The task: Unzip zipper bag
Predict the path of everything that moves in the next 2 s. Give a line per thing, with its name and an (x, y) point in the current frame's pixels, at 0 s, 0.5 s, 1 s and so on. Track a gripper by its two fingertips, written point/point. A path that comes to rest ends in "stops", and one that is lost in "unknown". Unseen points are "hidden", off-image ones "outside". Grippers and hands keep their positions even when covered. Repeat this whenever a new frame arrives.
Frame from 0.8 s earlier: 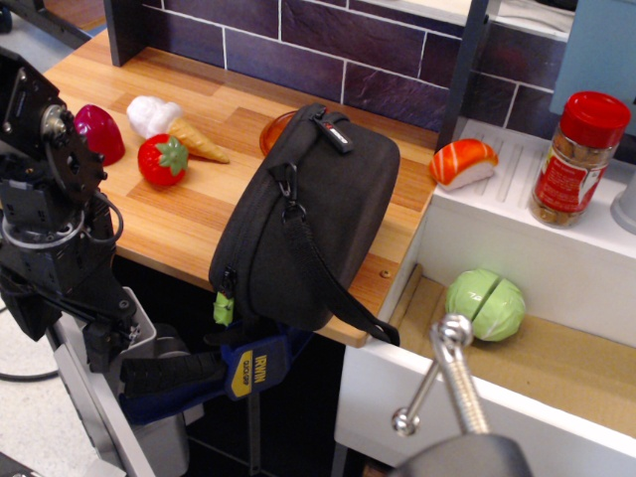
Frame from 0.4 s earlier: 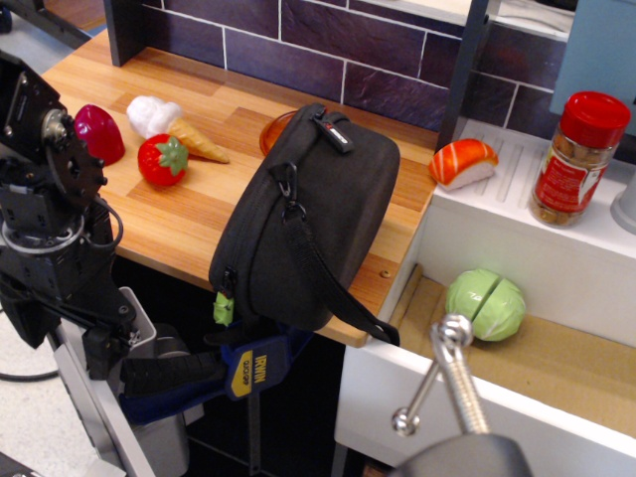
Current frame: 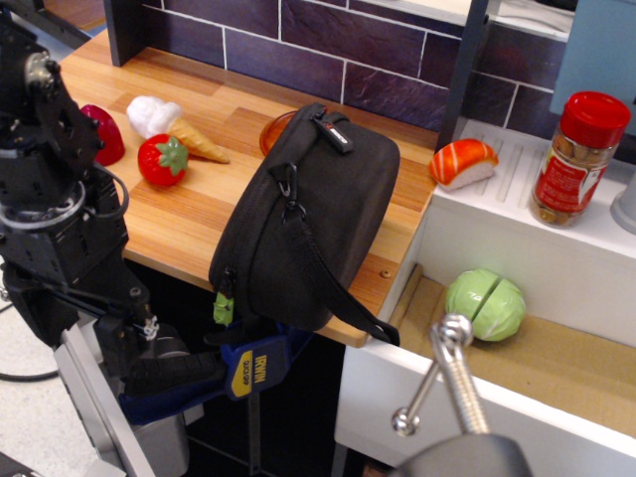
black robot gripper: (54, 346)/(119, 377) (118, 342)/(183, 372) (164, 335)/(223, 361) (185, 322)/(228, 340) (205, 310)/(233, 320)

